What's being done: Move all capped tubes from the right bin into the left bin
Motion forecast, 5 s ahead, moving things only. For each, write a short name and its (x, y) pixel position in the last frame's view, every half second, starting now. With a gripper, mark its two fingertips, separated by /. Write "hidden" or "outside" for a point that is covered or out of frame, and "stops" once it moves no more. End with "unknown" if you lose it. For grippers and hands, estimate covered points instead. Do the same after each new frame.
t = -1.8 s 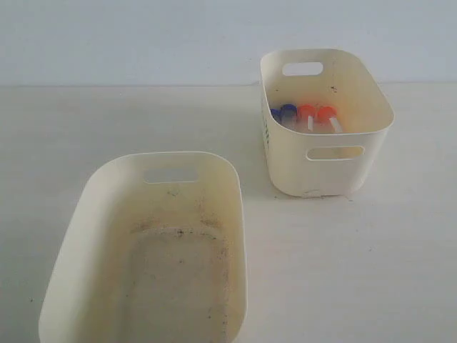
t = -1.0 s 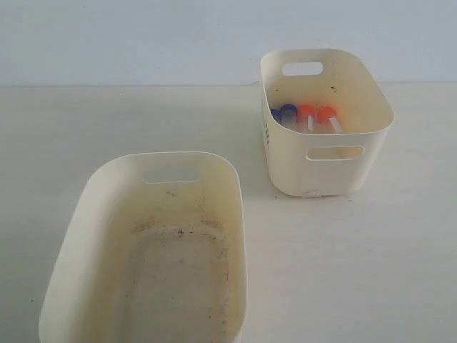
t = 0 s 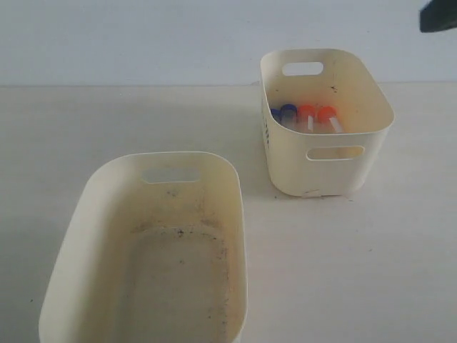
clear tube with orange cap: (308, 124) (308, 124) (308, 124) (308, 124) (308, 124) (308, 124) (308, 124) (308, 124) (312, 116) (322, 94) (337, 74)
clear tube with blue cap: (290, 124) (290, 124) (290, 124) (290, 124) (290, 124) (290, 124) (290, 124) (290, 124) hidden (291, 124) (302, 124)
robot's right gripper: (419, 17)/(420, 17) (301, 61)/(301, 61) (306, 88)/(307, 87) (307, 101)/(311, 101) (307, 114)/(325, 113) (300, 113)/(334, 111) (298, 109)/(332, 108) (297, 129)/(327, 128) (301, 139)/(322, 138) (311, 119)/(330, 117) (315, 67)/(338, 64)

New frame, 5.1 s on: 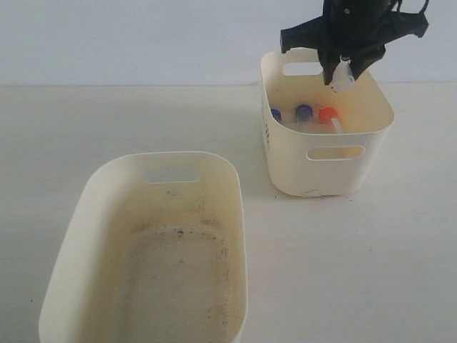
clear tube with orange cap: (341, 70) (257, 127) (161, 175) (170, 253) (166, 272) (151, 275) (144, 277) (139, 279) (135, 281) stops
robot's right gripper: (327, 79)/(352, 75) (244, 153)/(272, 148) (150, 206)/(182, 199) (138, 234)/(191, 218) (237, 113)/(238, 113) (309, 63)/(310, 63) (297, 97)/(297, 97) (294, 100)/(318, 101) (289, 112)/(314, 113) (290, 126)/(314, 128) (290, 132)/(314, 134)

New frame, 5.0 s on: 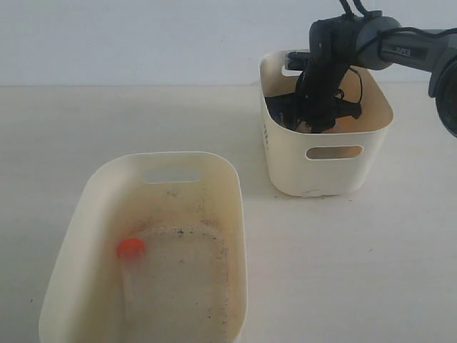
clear tube with orange cap: (135, 281) (135, 281) (135, 281) (135, 281) (135, 281) (134, 281) (131, 283) (127, 284) stops
clear tube with blue cap: (302, 125) (304, 119) (340, 47) (291, 57) (168, 189) (178, 274) (189, 262) (199, 250) stops
robot's right gripper: (290, 132)/(314, 134) (295, 121)/(313, 122) (326, 49)/(349, 48) (276, 47)/(304, 45) (143, 190)/(177, 183) (131, 234)/(191, 215) (245, 100)/(246, 100) (305, 68)/(306, 68) (289, 98)/(289, 98) (293, 110)/(293, 110) (279, 124)/(295, 127)

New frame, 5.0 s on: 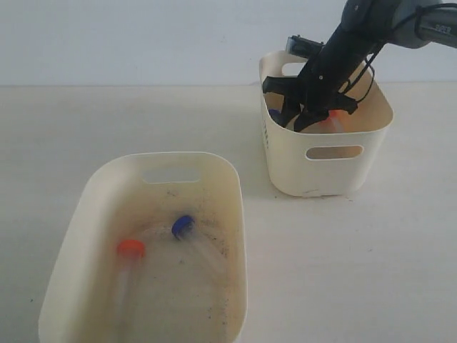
robot's right gripper: (279, 124)/(295, 127) (272, 122)/(302, 127) (272, 121)/(302, 126) (277, 124)/(307, 127) (276, 125)/(306, 129) (274, 135)/(304, 140) (271, 135)/(302, 141) (276, 136)/(310, 142) (284, 138)/(313, 141) (278, 132)/(308, 131) (285, 136)/(301, 136)

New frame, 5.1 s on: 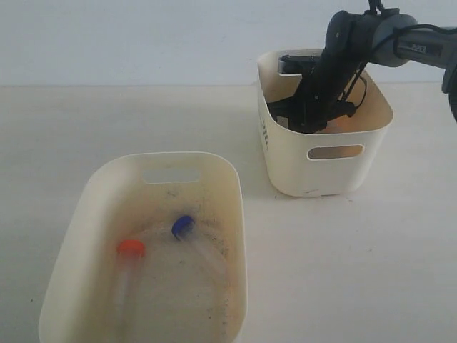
clear tube with blue cap: hidden (277, 126) hidden hidden hidden (278, 126) (280, 127) (287, 117) (297, 83) (246, 117) (188, 191)
clear tube with orange cap: (333, 126) (333, 126) (333, 126) (333, 126) hidden (338, 119) (336, 127) (333, 138) stops
cream plastic bin with writing: (323, 123) (323, 123) (323, 123) (319, 123) (311, 122) (310, 123) (307, 127) (303, 131) stops
robot's right gripper: (291, 136)/(299, 136) (276, 115)/(299, 121) (268, 111)/(295, 119) (262, 127)/(287, 136) (262, 133)/(288, 138) (270, 132)/(291, 135) (271, 131)/(296, 134) (277, 134)/(293, 135) (284, 97)/(301, 98) (281, 51)/(304, 57) (149, 189)/(184, 187)

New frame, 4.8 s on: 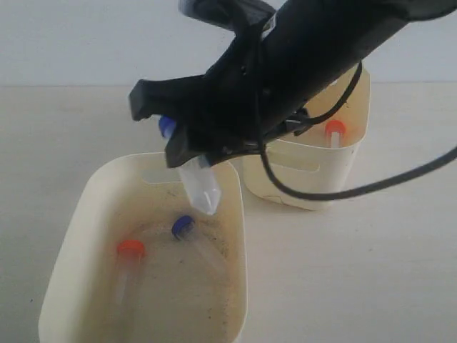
clear tube with blue cap: (190, 164) (185, 231) (180, 270) (177, 282) stops
clear tube with orange cap: (333, 139) (333, 139) (333, 139) (333, 139) (333, 139) (333, 139) (340, 135) (341, 126) (340, 130) stops
cream plastic bin with writing: (304, 131) (304, 131) (304, 131) (304, 131) (304, 131) (306, 131) (324, 133) (328, 127) (333, 129) stops
robot's right gripper: (168, 158)/(200, 158) (149, 200)/(205, 196) (280, 74)/(313, 82) (326, 109)/(363, 116) (342, 108)/(382, 111) (360, 129)/(363, 129) (383, 121)/(384, 121) (386, 105)/(387, 104) (376, 85)/(412, 77) (310, 100)/(341, 94) (315, 105)/(348, 98)

